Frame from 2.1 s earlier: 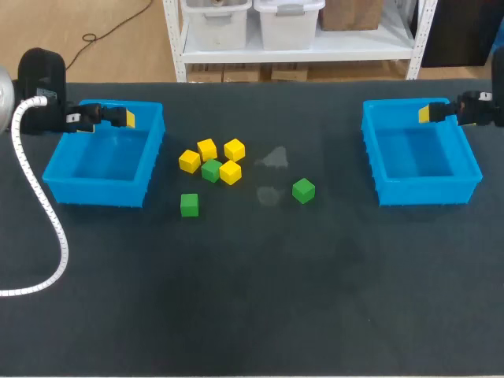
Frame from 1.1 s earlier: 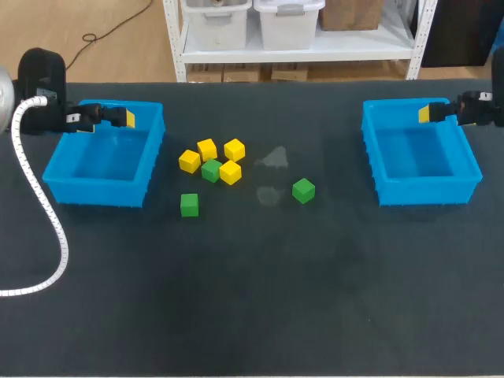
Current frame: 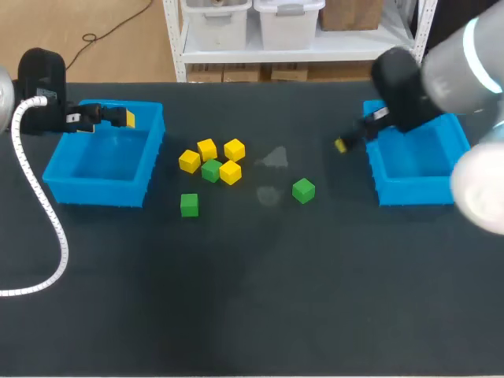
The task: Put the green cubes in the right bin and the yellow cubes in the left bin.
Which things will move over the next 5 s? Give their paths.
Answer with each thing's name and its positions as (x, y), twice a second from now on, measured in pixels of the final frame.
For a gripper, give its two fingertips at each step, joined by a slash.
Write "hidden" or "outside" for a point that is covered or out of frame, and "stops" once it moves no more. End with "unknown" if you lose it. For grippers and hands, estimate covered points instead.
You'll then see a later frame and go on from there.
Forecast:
green cube: (304, 191) (304, 191) (304, 191) (307, 184) (324, 166) (391, 118) (445, 121) hidden hidden hidden hidden
right gripper: (338, 147)/(376, 139) (300, 175)/(339, 160) (293, 195)/(328, 173) (299, 190)/(324, 172) (316, 174)/(334, 160) (378, 124)/(403, 116) (417, 127)/(447, 124) (350, 144)/(386, 136) (283, 162)/(325, 148) (222, 180)/(269, 161) (191, 195)/(243, 177)

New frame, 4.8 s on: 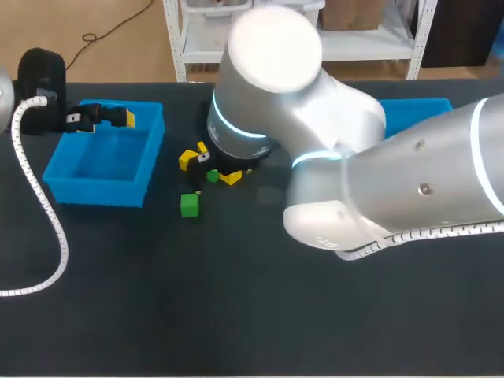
green cube: (189, 205) (189, 205) (189, 205) (189, 205) (192, 204) (259, 157) (355, 124) (419, 128) hidden hidden hidden
right gripper: (198, 193)/(249, 171) (180, 198)/(235, 186) (169, 207)/(224, 195) (166, 216)/(215, 203) (179, 206)/(204, 199) (246, 157)/(271, 151) (343, 123)/(368, 120) (401, 117)/(443, 116) (353, 123)/(404, 116) (258, 149)/(302, 130) (220, 194)/(248, 162)

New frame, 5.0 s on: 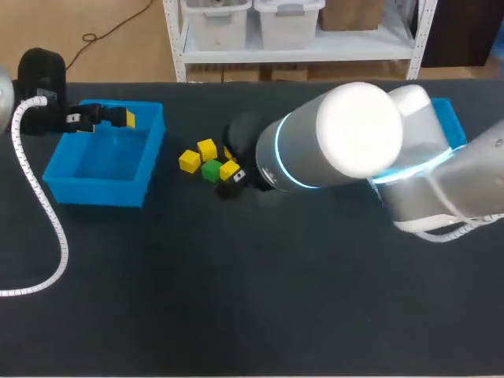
right gripper: (220, 194)/(248, 162) (202, 195)/(231, 162) (197, 200)/(225, 166) (193, 196)/(223, 163) (192, 195)/(222, 162) (192, 196)/(223, 162) (193, 190)/(222, 159) (196, 178)/(220, 154) (200, 167)/(219, 150) (248, 149)/(266, 136) (327, 128)/(345, 115)

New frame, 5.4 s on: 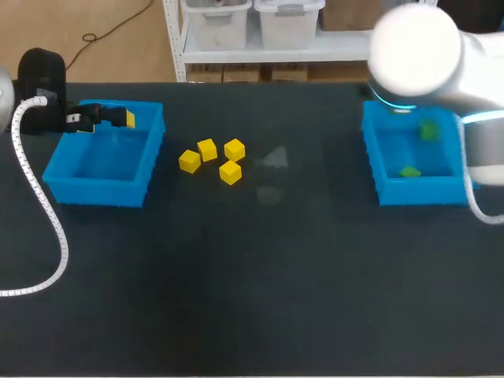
green cube: (398, 105) hidden (385, 143) stops
left gripper: (135, 120)/(94, 128) (135, 120)/(94, 128) (135, 120)/(94, 128) (135, 124)/(94, 131) (179, 127)/(138, 123) (219, 134)/(178, 120) (240, 154)/(199, 139) (248, 168)/(210, 152) (254, 180)/(218, 161) (254, 186)/(218, 163) (244, 178)/(222, 161)
right gripper: (389, 110)/(409, 98) (389, 122)/(429, 102) (382, 124)/(427, 101) stops

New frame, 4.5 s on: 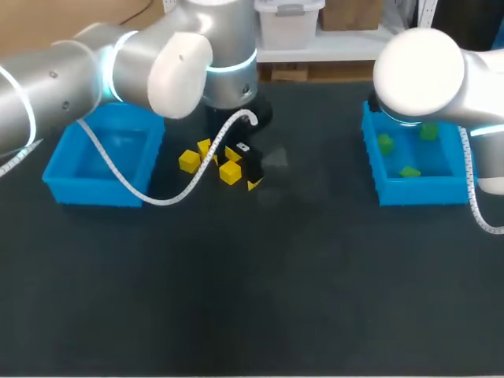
yellow cube: (230, 172) (229, 171) (200, 139) (129, 129) (102, 162) (98, 170) stops
yellow cube: (190, 161) (190, 161) (190, 161) (190, 161) (190, 161) (190, 161) (190, 161) (190, 161) (192, 160) (194, 159) (163, 140)
left gripper: (254, 186)/(218, 163) (244, 178)/(222, 161) (210, 144)/(192, 131) (140, 131)/(117, 120) (134, 140)/(88, 127) (155, 151)/(108, 134) (179, 161)/(139, 141) (203, 171)/(169, 148) (206, 170)/(179, 150) (204, 166)/(184, 151) (172, 146)/(153, 135)

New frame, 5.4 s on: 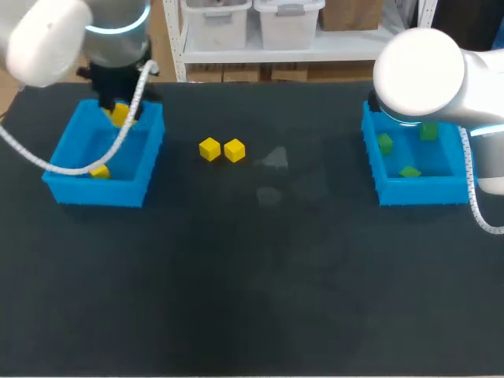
yellow cube: (98, 170) (93, 173) (93, 173) (93, 173) (93, 173) (93, 173) (93, 173) (93, 173) (93, 173) (91, 174) (89, 175)
yellow cube: (121, 115) (123, 144) stops
yellow cube: (209, 149) (209, 149) (209, 149) (209, 149) (209, 149) (210, 149) (209, 145) (189, 121) (133, 115) (122, 141) (112, 167)
left gripper: (131, 122)/(109, 113) (139, 132)/(91, 118) (189, 137)/(143, 115) (218, 155)/(177, 129) (224, 161)/(187, 136) (223, 163)/(192, 142) (215, 154)/(196, 140) (195, 131)/(177, 118) (149, 120)/(127, 110) (184, 132)/(153, 114) (220, 143)/(179, 117)

